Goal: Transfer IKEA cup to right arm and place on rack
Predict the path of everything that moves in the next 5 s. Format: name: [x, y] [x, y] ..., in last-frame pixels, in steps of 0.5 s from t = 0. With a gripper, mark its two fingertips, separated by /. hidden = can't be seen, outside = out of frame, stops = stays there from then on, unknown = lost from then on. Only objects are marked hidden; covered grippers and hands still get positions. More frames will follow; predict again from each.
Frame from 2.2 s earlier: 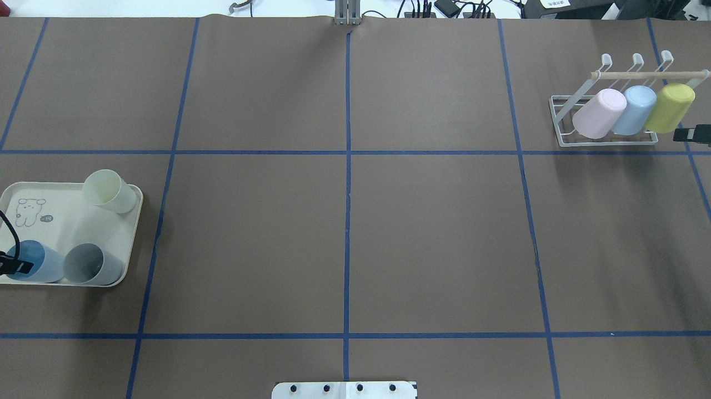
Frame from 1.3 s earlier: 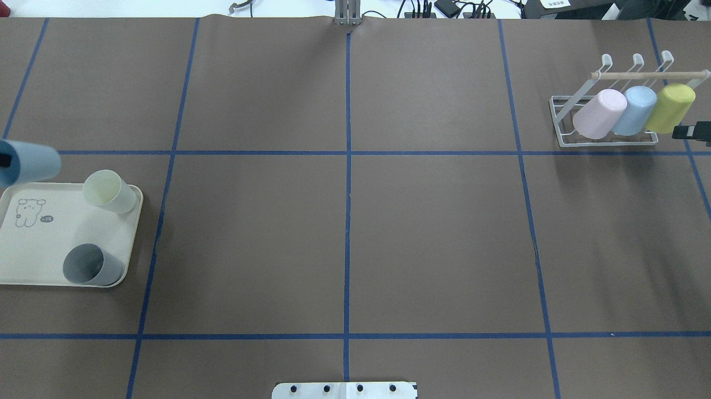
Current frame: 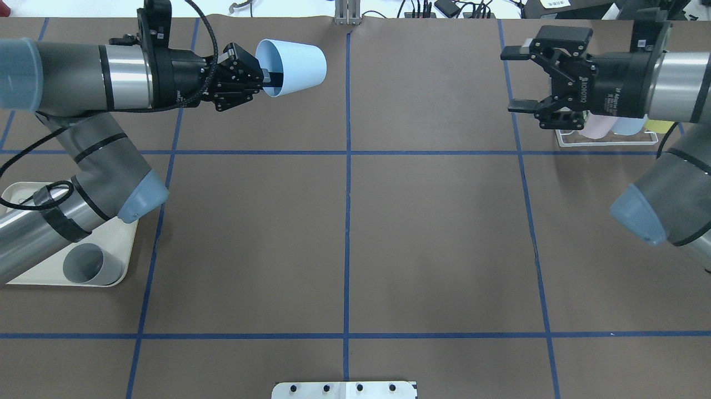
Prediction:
light blue cup: [291, 67] [302, 76] [309, 90] [317, 104] [336, 119] [346, 130] [349, 134] [351, 134] [352, 136] [356, 139] [359, 138]
robot's left gripper: [284, 82]/[285, 81] [299, 94]/[299, 93] [304, 108]/[303, 107] [316, 125]/[316, 124] [335, 139]/[335, 137] [343, 150]/[343, 148] [346, 154]/[346, 153] [348, 154]/[348, 153] [349, 156]/[349, 154] [352, 159]/[352, 157] [357, 159]/[357, 158]
robot's right gripper: [500, 57]/[507, 104] [422, 66]/[421, 123] [390, 81]/[384, 140] [385, 86]/[380, 145] [376, 101]/[373, 157] [375, 104]/[371, 160] [375, 104]/[371, 160] [376, 104]/[372, 159] [375, 104]/[372, 159] [376, 104]/[372, 159] [372, 108]/[370, 151]

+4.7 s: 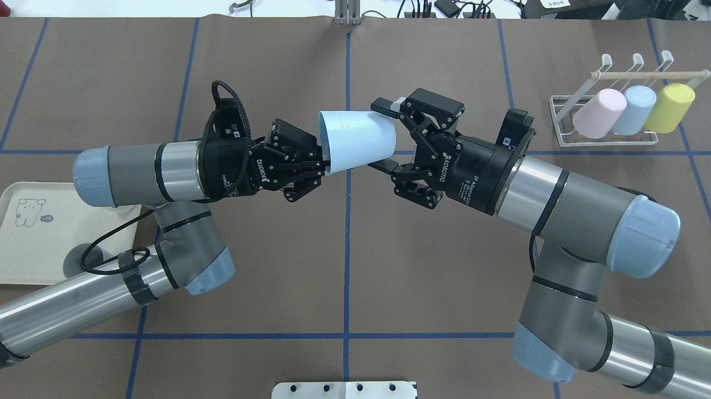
light blue cup: [358, 140] [360, 137] [365, 132] [401, 122] [463, 86] [549, 39] [611, 21] [618, 25] [619, 30] [620, 35] [616, 42]
robot's left gripper: [353, 159]/[353, 158] [359, 159]/[359, 158] [353, 169]/[352, 140] [328, 160]/[324, 116] [314, 148]/[310, 104] [315, 147]/[312, 105] [316, 148]/[315, 109] [316, 145]/[315, 106] [318, 145]/[317, 106] stops
robot's right gripper: [375, 105]/[372, 158] [371, 109]/[369, 148] [376, 102]/[372, 141] [406, 91]/[403, 128] [462, 69]/[471, 96] [553, 8]/[577, 26] outside/[639, 5] [617, 6]/[647, 14] [616, 11]/[646, 19] [614, 13]/[643, 21] [610, 19]/[638, 27]

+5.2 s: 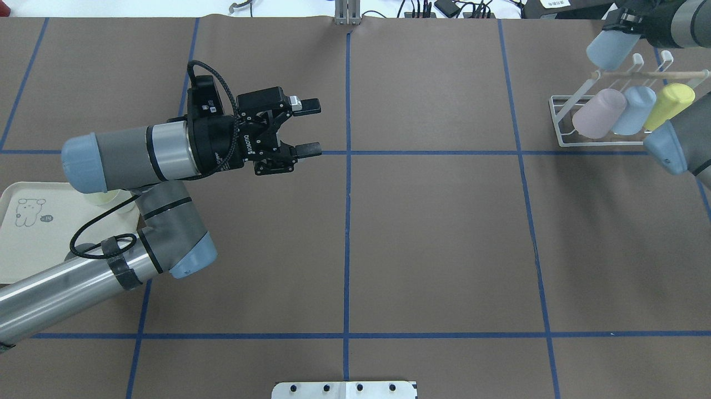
light blue cup: [613, 47] [608, 58] [602, 64] [597, 70] stops
robot's left gripper: [322, 146]/[321, 107] [322, 146]/[320, 107] [315, 136]/[314, 100] [265, 98]/[281, 93] [153, 48]/[178, 62] [76, 76]/[109, 91] [57, 102]/[95, 112] [39, 166]/[76, 178] [40, 229]/[74, 243] [53, 256]/[87, 268] [69, 265]/[83, 270]
robot's right gripper: [606, 26]/[634, 33] [602, 38]/[629, 45] [602, 40]/[641, 49] [605, 34]/[646, 43] [611, 60]/[650, 73] [590, 81]/[627, 94] [587, 87]/[626, 99] [588, 89]/[627, 102] [590, 90]/[629, 102] [591, 91]/[630, 103] [595, 95]/[635, 107]

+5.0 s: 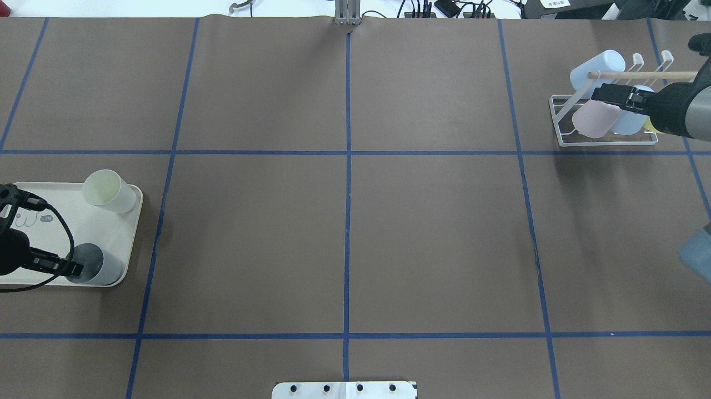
grey cup: [92, 265] [93, 262] [154, 209] [214, 157] [267, 113] [288, 103] [307, 96] [315, 106] [322, 115] [325, 121] [324, 122]
robot's left gripper: [67, 264]/[85, 270] [70, 257]/[71, 257] [92, 194]/[93, 194] [204, 144]/[205, 143] [257, 121]/[257, 120] [291, 108]/[291, 107] [301, 116]/[301, 115] [310, 127]/[309, 126] [316, 137]/[316, 136] [318, 143]/[318, 141] [318, 144]/[317, 143]
robot's right gripper: [594, 94]/[634, 106] [593, 92]/[632, 105] [545, 96]/[576, 120] [481, 101]/[504, 138] [431, 81]/[444, 138] [378, 85]/[386, 148] [358, 93]/[364, 157] [353, 92]/[358, 157] [349, 91]/[355, 156] stops

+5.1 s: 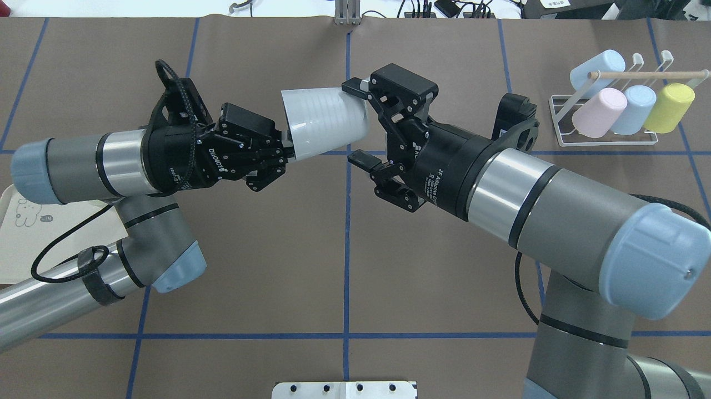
grey cup: [323, 122] [323, 123] [322, 125] [340, 120] [402, 99] [516, 52] [620, 6] [643, 15] [655, 29] [660, 36] [663, 41]
robot's left gripper: [318, 144]/[317, 143] [317, 147]/[317, 146] [320, 151]/[318, 143] [314, 170]/[302, 125] [315, 164]/[311, 127] [315, 160]/[314, 125] [318, 156]/[319, 120] [321, 154]/[322, 118] [324, 157]/[325, 121] [328, 160]/[329, 125] [329, 163]/[331, 129]
robot's right gripper: [348, 88]/[354, 153] [348, 89]/[353, 151] [345, 96]/[349, 141] [348, 93]/[352, 137] [418, 74]/[426, 111] [532, 16]/[555, 41] outside outside [658, 3]/[690, 11] [662, 11]/[695, 19] [665, 15]/[697, 23]

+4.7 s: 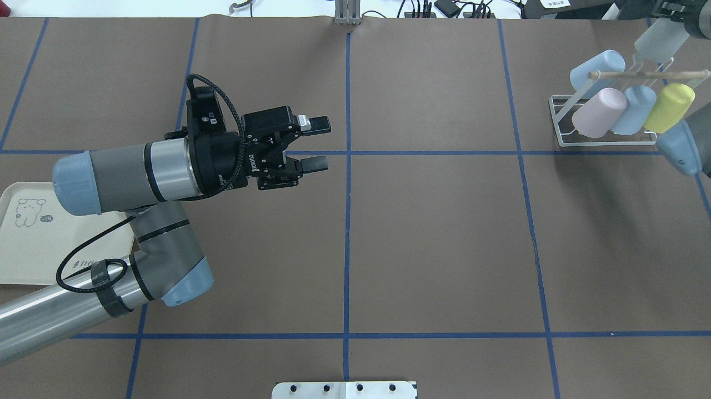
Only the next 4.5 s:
grey cup: [662, 39] [663, 41] [658, 43] [653, 45] [650, 47] [645, 51] [643, 55] [640, 58] [634, 61] [628, 65]
robot's right gripper: [664, 12]/[697, 20] [664, 16]/[696, 24] [655, 18]/[687, 26] [654, 19]/[686, 27] [651, 21]/[683, 29] [646, 26]/[677, 34] [641, 31]/[672, 38] [640, 36]/[671, 43] [630, 38]/[662, 45] [626, 36]/[657, 43]

